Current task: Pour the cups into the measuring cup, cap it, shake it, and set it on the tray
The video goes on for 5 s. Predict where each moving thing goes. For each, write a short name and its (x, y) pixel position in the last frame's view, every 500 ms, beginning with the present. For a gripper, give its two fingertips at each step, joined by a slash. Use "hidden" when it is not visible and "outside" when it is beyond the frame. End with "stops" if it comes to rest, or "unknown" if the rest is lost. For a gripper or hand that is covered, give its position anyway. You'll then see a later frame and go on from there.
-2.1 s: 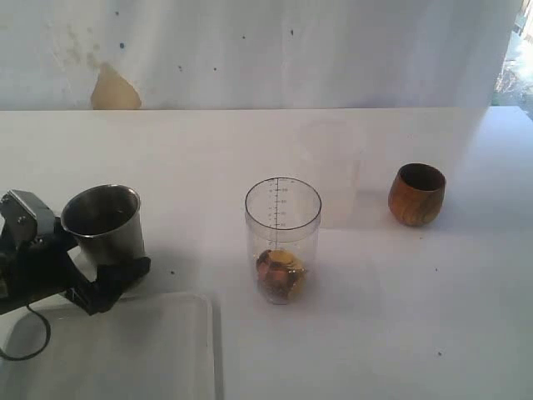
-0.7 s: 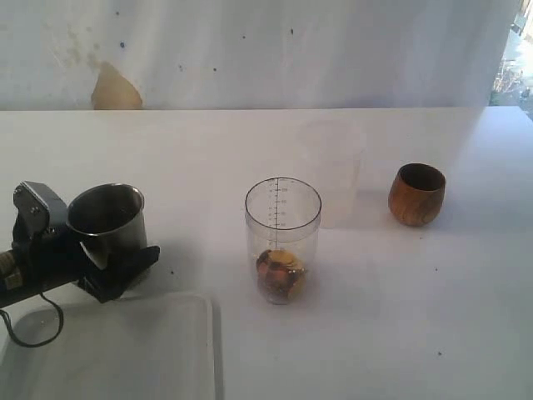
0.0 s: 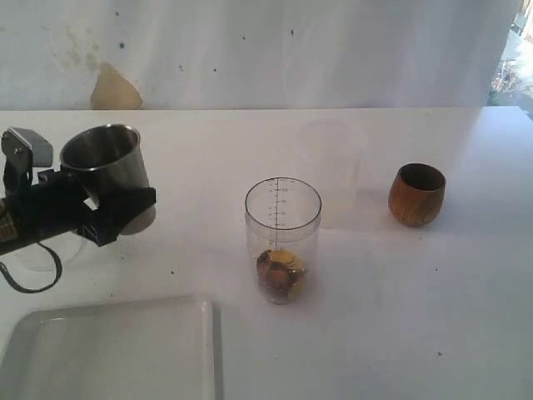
stainless steel cup: (110, 177) (197, 137) (226, 131) (229, 123) (243, 110) (249, 111) (253, 118) (256, 124) (258, 131) (260, 136) (260, 139)
black robot gripper: (154, 195)/(122, 173) (235, 164)/(206, 136) (255, 166)/(232, 131) (258, 158)/(233, 122) (270, 147)/(245, 109) (273, 150)/(250, 107) (272, 158)/(255, 105) (269, 162)/(258, 103) (265, 165)/(260, 102) (263, 166)/(261, 102) (260, 165)/(263, 102)

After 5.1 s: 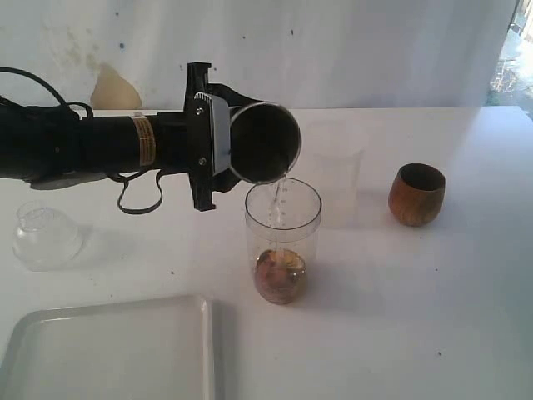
stainless steel cup: (260, 140) (260, 142) (259, 140) (257, 139) (252, 120) (244, 111) (204, 117) (182, 143) (175, 153) (175, 158) (173, 158)
black robot gripper: (260, 165)/(264, 102) (257, 163)/(265, 102) (254, 158)/(266, 97) (251, 153)/(267, 93) (261, 149)/(255, 97) (263, 147)/(242, 103) (237, 138)/(192, 123) (216, 153)/(169, 144) (208, 159)/(157, 149) (210, 148)/(153, 137) (206, 119)/(149, 107)

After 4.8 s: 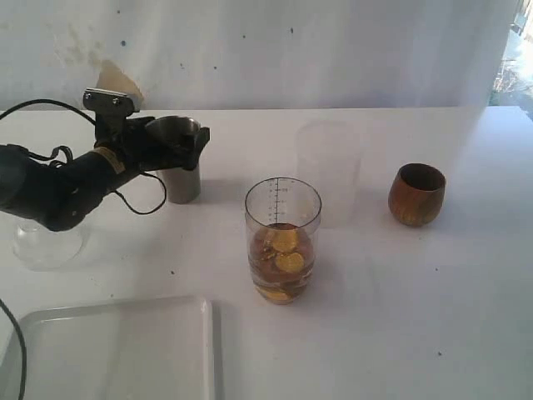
clear domed lid: (47, 238) (47, 238) (47, 238) (47, 238) (49, 233) (50, 229) (62, 206) (83, 167) (130, 148) (216, 157) (285, 166)
black robot gripper: (207, 132)/(152, 120) (203, 100)/(145, 88) (143, 150)/(86, 141) (82, 199)/(28, 194) (62, 214)/(9, 212) (66, 209)/(14, 208) (75, 187)/(28, 183) (87, 152)/(49, 146) (130, 136)/(96, 127) (219, 148)/(185, 136) (291, 159)/(256, 144)

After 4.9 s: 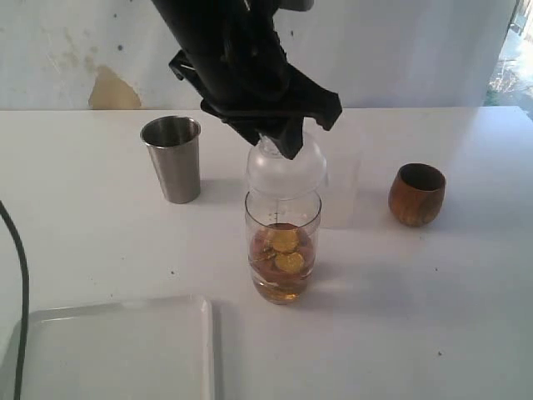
clear domed lid: (285, 165) (283, 172) (271, 188) (277, 193) (281, 191) stops
black robot gripper: (291, 158)/(256, 143) (288, 165)/(252, 151) (274, 181)/(239, 165) (279, 188)/(245, 172) (286, 184)/(252, 168) (292, 181)/(252, 162) (304, 169)/(258, 147) (296, 160)/(269, 147) (282, 164)/(276, 159) (284, 170)/(278, 166) (286, 168)/(280, 163)

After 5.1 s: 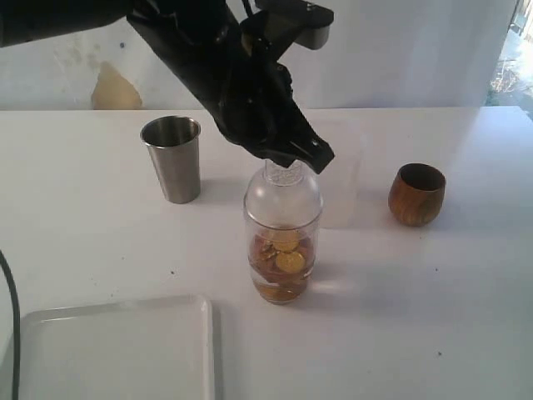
black robot gripper: (286, 167)/(281, 162) (283, 168)/(277, 163) (283, 162)/(277, 157) (297, 139)/(290, 135) (309, 153)/(301, 146) (328, 117)/(313, 98) (348, 82)/(326, 50) (226, 239)/(230, 151) (254, 267)/(201, 200) (280, 276)/(214, 216) (305, 279)/(242, 220)

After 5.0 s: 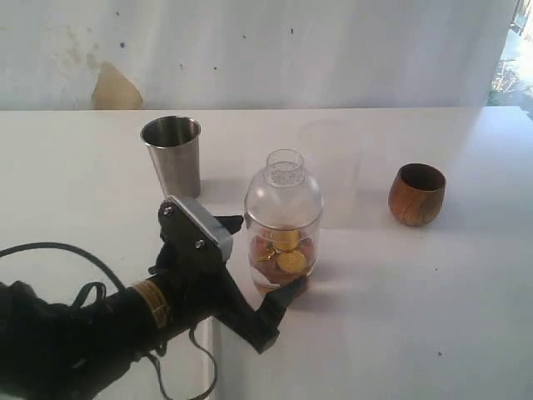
clear domed lid: (283, 194) (305, 188) (316, 185) (308, 167) (276, 119) (243, 72) (218, 44) (202, 45) (186, 47) (154, 36) (122, 25)
clear measuring cup: (282, 240) (300, 237) (308, 235) (300, 221) (272, 186) (244, 152) (221, 132) (206, 134) (190, 137) (162, 124) (134, 112)
black robot gripper: (305, 279)/(242, 220) (342, 257)/(277, 214) (354, 247)/(289, 213) (342, 230)/(280, 203) (319, 190)/(253, 168) (295, 149)/(225, 133) (275, 126)/(202, 113) (260, 129)/(186, 115) (244, 132)/(171, 118) (216, 118)/(144, 105) (188, 104)/(118, 93)

